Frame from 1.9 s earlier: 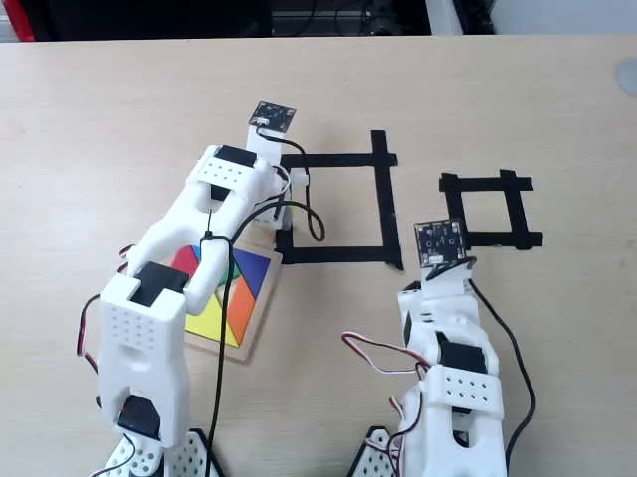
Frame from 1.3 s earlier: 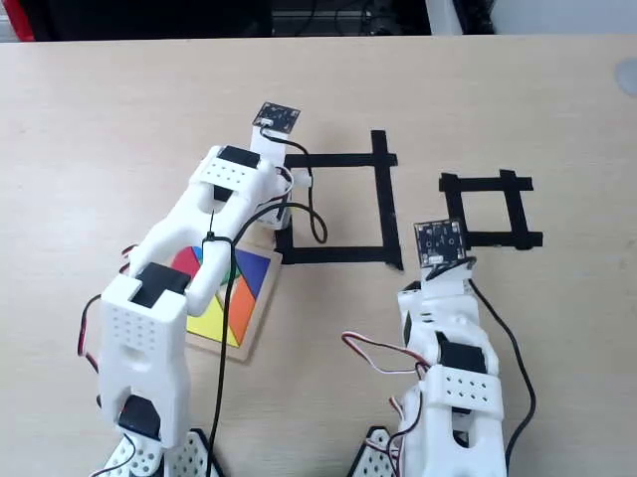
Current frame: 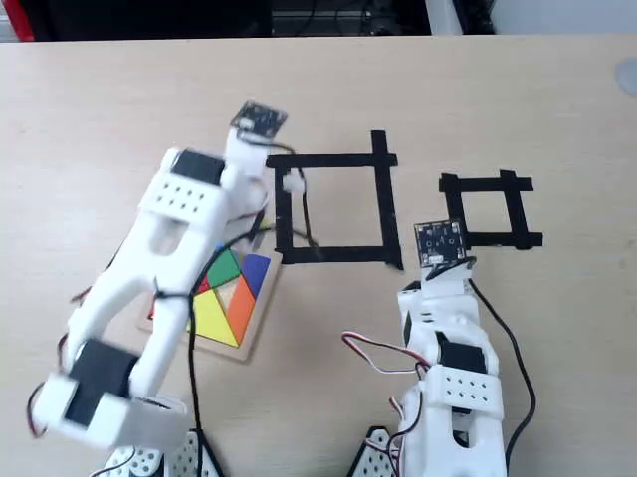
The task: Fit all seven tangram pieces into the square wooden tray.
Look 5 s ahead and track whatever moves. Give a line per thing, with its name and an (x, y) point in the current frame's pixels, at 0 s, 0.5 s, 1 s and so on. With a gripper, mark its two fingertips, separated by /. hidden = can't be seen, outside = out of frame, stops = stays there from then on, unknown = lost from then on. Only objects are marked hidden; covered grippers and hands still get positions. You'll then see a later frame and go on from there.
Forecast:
small tan triangle piece: (244, 246) (225, 292) (227, 296) (228, 297) (227, 296) (227, 296) (227, 296) (227, 295) hidden hidden (226, 295)
left gripper: (238, 240)/(253, 244) (216, 285)/(231, 290) (219, 292)/(234, 297) (219, 294)/(235, 299) (219, 295)/(234, 300) (218, 295)/(234, 300) (199, 304)/(215, 308) (196, 312)/(210, 318) (207, 311)/(220, 317) (215, 306)/(227, 312) (167, 276)/(179, 281)

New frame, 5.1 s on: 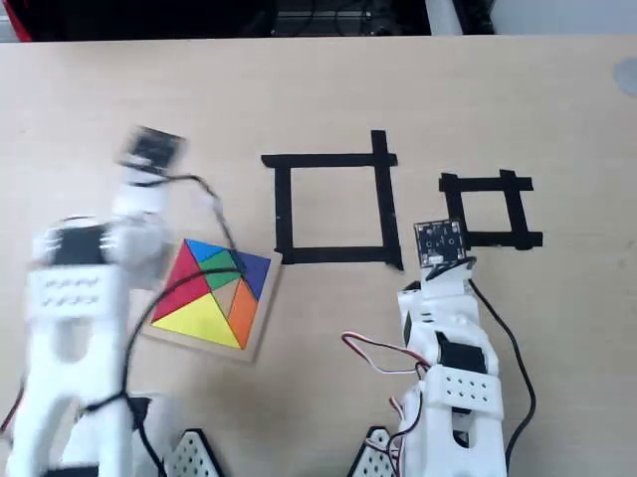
small tan triangle piece: (226, 295) (226, 295) (226, 295) hidden hidden (226, 295) hidden (246, 270) hidden (251, 257) (251, 257)
square wooden tray with tangram pieces: (212, 293) (212, 293) (212, 293) (212, 293) (212, 293) (212, 293) (212, 293) (228, 278) (237, 265) stops
left gripper: (141, 266)/(154, 270) (123, 308)/(136, 310) (136, 344)/(150, 346) (186, 370)/(198, 375) (211, 378)/(222, 385) (219, 376)/(230, 383) (217, 363)/(228, 370) (238, 341)/(249, 348) (256, 310)/(268, 316) (196, 310)/(208, 313) (158, 338)/(171, 340)
right gripper: (414, 290)/(428, 288) (436, 276)/(451, 275) (432, 275)/(448, 273) (414, 290)/(428, 287) (407, 297)/(421, 294) (407, 296)/(421, 293) (407, 294)/(421, 291) (407, 294)/(421, 291) (407, 294)/(421, 291) (401, 294)/(415, 291) (395, 304)/(409, 300)

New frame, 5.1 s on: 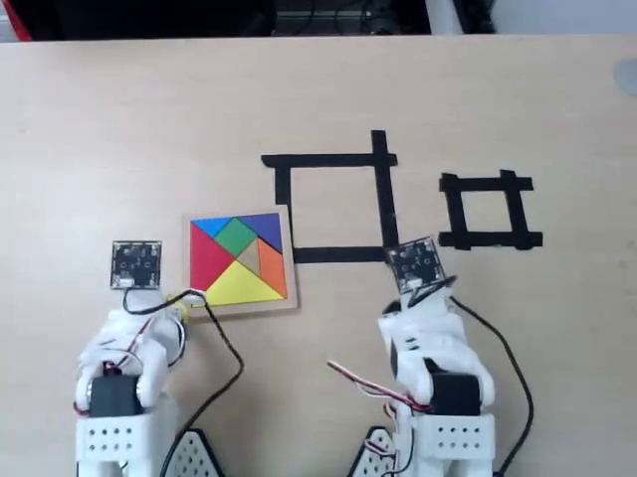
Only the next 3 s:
right gripper: (394, 307)/(408, 303) (394, 321)/(408, 317) stops

